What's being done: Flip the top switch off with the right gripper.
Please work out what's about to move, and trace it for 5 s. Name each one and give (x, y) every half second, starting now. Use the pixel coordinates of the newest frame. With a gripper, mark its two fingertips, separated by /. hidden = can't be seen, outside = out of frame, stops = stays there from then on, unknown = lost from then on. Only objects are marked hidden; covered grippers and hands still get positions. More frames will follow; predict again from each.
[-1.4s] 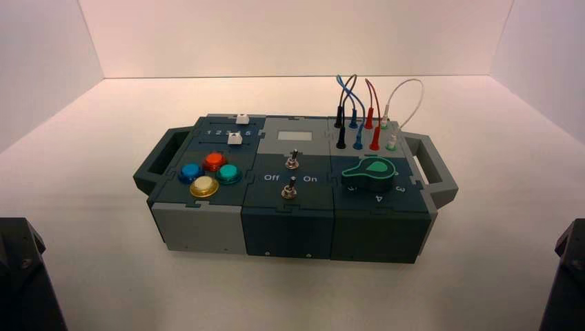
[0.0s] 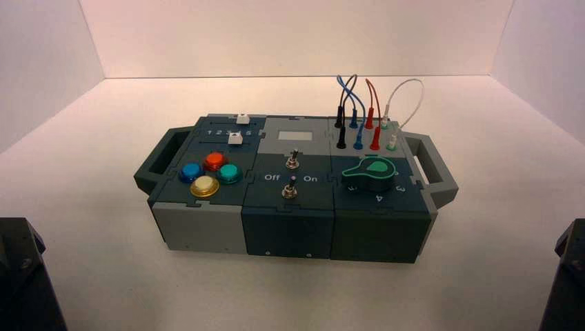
robot's left gripper: outside outside (128, 49)/(128, 49) (147, 82)/(147, 82) (155, 101)/(155, 101) (172, 134)/(172, 134) (176, 157)/(176, 157) stops
robot's right gripper: outside outside (415, 6)/(415, 6) (383, 50)/(383, 50) (375, 93)/(375, 94) (354, 108)/(355, 108) (338, 139)/(339, 139) (331, 148)/(332, 149) (317, 155)/(318, 155) (310, 164)/(311, 165) (302, 157)/(302, 157)

